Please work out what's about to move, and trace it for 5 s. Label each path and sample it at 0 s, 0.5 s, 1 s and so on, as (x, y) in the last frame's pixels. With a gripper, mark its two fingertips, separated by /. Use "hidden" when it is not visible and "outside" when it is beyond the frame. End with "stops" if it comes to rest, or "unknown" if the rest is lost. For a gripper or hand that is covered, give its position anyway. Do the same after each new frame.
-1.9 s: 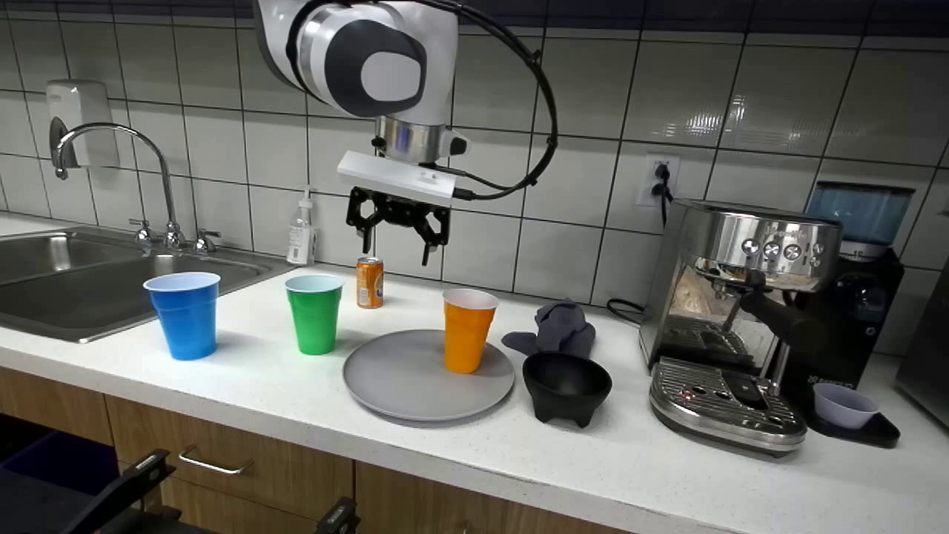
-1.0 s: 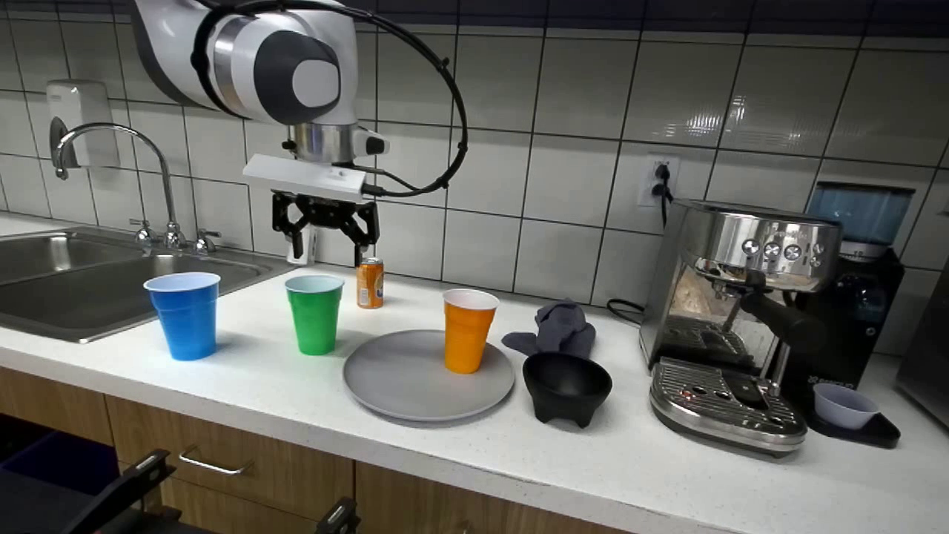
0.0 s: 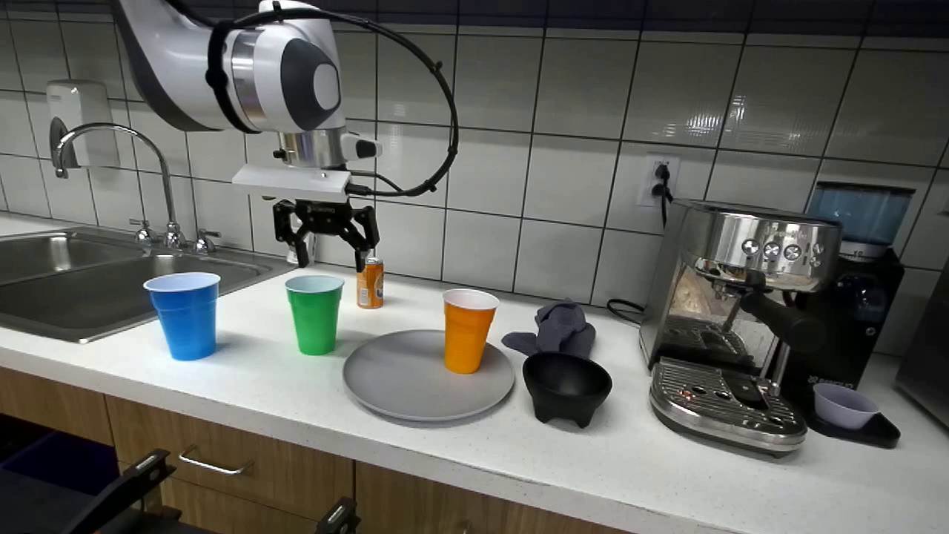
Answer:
green plastic cup: (314, 313) (314, 313) (314, 313) (314, 313) (316, 311) (319, 310) (323, 305) (328, 294) (336, 289) (349, 293) (368, 301)
gripper: (358, 269)/(305, 267) (363, 276)/(312, 273) (369, 285)/(319, 282) (369, 293)/(319, 290) (360, 298)/(329, 296) (348, 295)/(344, 295) (346, 289)/(343, 289) (352, 277)/(349, 277) (363, 273)/(360, 272) (374, 279)/(371, 278) (400, 285)/(397, 285)

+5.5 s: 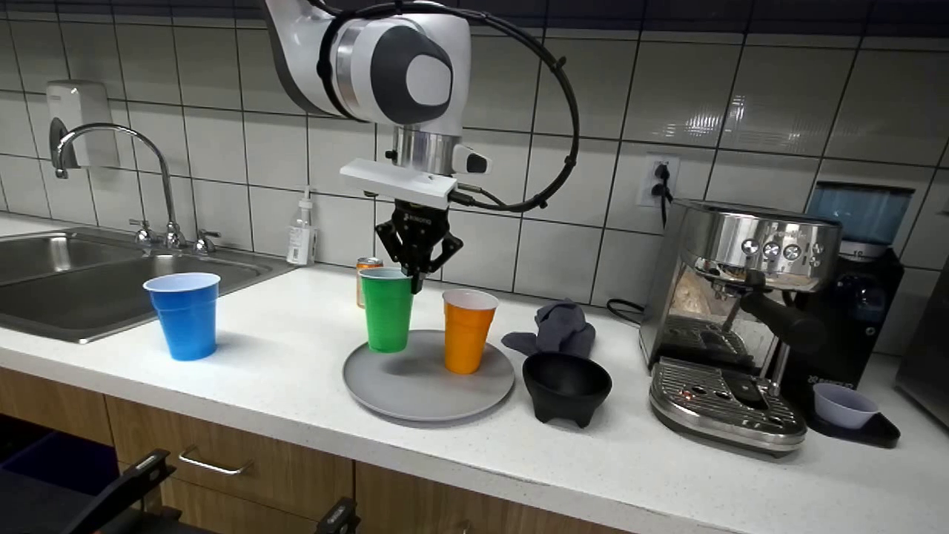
green plastic cup: (387, 309) (397, 316) (409, 326) (420, 338) (426, 345) (431, 351) stops
gripper: (415, 293)/(412, 292) (426, 300)/(423, 299) (438, 310)/(435, 309) (451, 321)/(448, 321) (461, 329)/(458, 329) (462, 332)/(458, 331) (469, 335)/(453, 331) (488, 333)/(439, 322) (493, 320)/(434, 308) (472, 300)/(413, 289) (415, 281)/(357, 272)

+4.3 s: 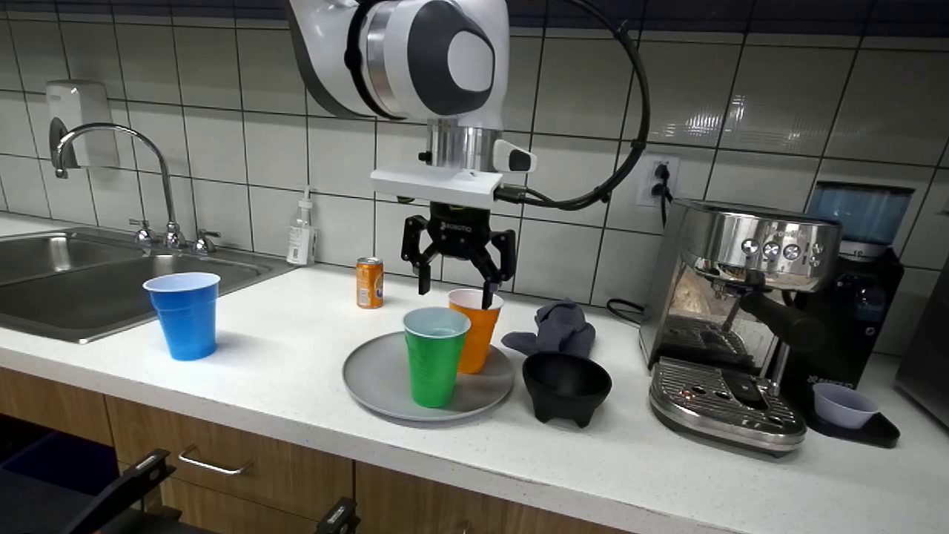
gripper: (485, 307)/(426, 296) (435, 286)/(377, 277) (376, 273)/(318, 266) (329, 261)/(269, 258) (306, 256)/(245, 257) (286, 254)/(225, 257) (255, 247)/(192, 250) (220, 250)/(151, 254) (201, 263)/(127, 267) (191, 275)/(116, 280) (189, 288)/(114, 293)

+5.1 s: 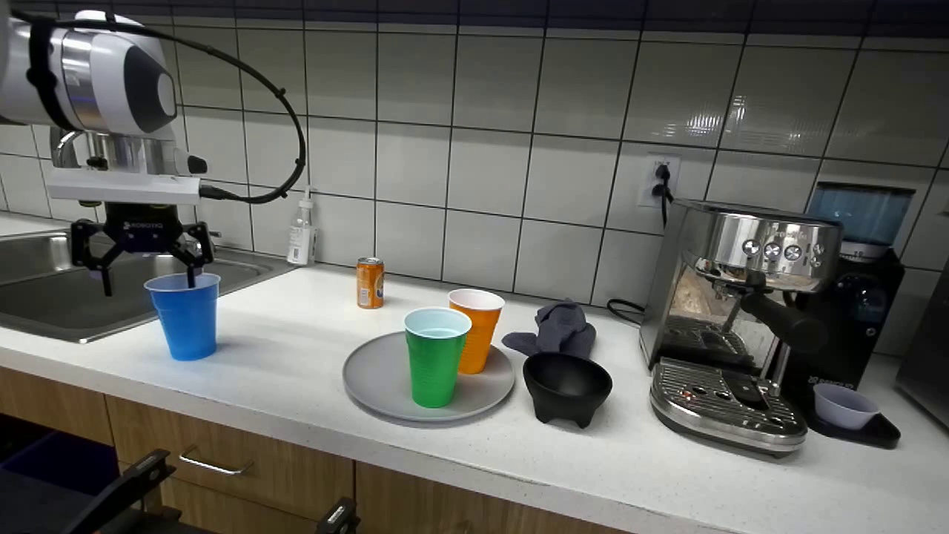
blue plastic cup: (185, 314) (186, 314) (191, 313) (195, 311) (206, 299) (235, 283) (264, 280) (294, 277) (321, 275) (341, 279) (362, 282)
gripper: (190, 289)/(115, 294) (182, 294)/(127, 297) (162, 298)/(152, 299) (165, 294)/(162, 294) (176, 280)/(173, 281) (210, 264)/(207, 264) (243, 257)/(241, 257) (274, 256)/(271, 256) (297, 259)/(294, 259) (318, 261)/(316, 261) (340, 263)/(338, 263)

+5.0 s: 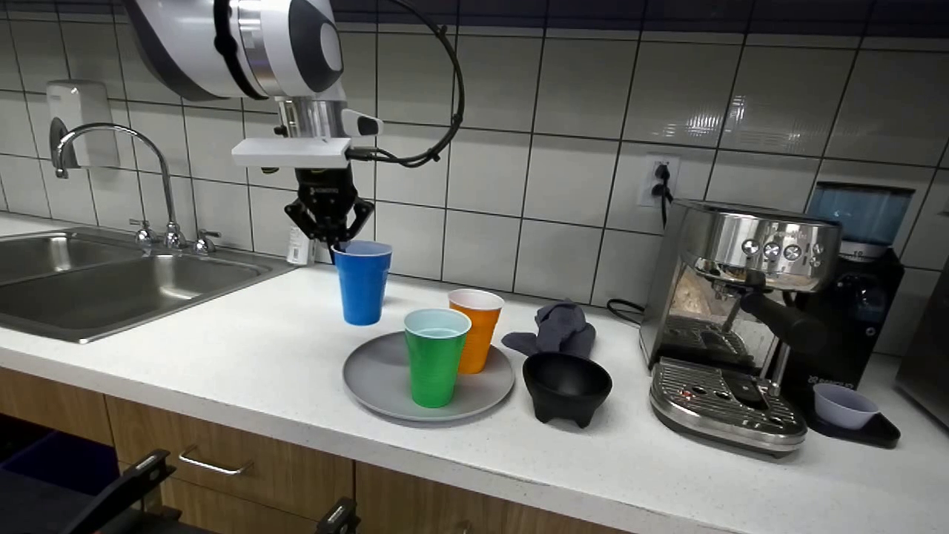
blue plastic cup: (362, 282) (377, 287) (381, 292) (386, 299) (391, 305) (395, 309) (397, 313) (395, 318) stops
gripper: (340, 263)/(338, 263) (355, 268)/(352, 268) (359, 273)/(357, 273) (362, 282)/(360, 282) (369, 287)/(367, 287) (376, 292)/(374, 292) (378, 295)/(376, 295) (378, 299)/(376, 299) (390, 297)/(365, 298) (403, 283)/(354, 284) (403, 265)/(354, 266)

